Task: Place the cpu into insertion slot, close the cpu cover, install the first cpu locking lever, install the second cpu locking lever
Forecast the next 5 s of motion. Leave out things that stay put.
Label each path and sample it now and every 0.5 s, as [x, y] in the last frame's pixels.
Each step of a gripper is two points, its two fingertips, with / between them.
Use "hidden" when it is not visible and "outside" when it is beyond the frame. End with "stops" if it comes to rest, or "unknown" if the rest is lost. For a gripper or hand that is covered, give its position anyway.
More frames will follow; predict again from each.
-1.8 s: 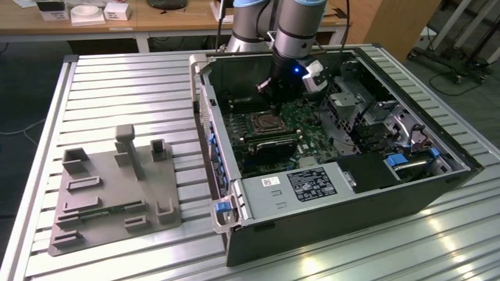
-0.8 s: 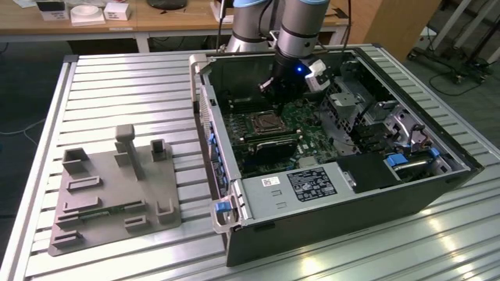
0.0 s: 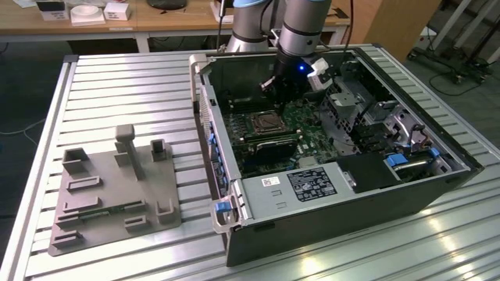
gripper: [278, 114]/[278, 114] [279, 116]/[279, 116] [281, 119]/[281, 119] [281, 120]/[281, 120] [282, 121]/[282, 121] [282, 121]/[282, 121] [282, 120]/[282, 120] [282, 121]/[282, 121] [283, 123]/[283, 123] [280, 124]/[280, 124] [275, 125]/[275, 125]

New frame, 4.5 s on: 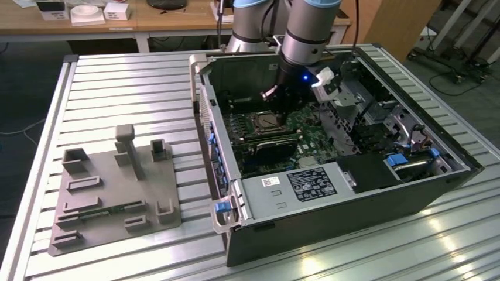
gripper: [280, 124]/[280, 124] [275, 125]/[275, 125] [272, 126]/[271, 126] [270, 126]/[270, 126] [271, 125]/[270, 125] [272, 125]/[272, 125] [273, 126]/[273, 126] [272, 126]/[272, 126] [269, 127]/[268, 127] [266, 128]/[266, 128] [264, 130]/[264, 130]

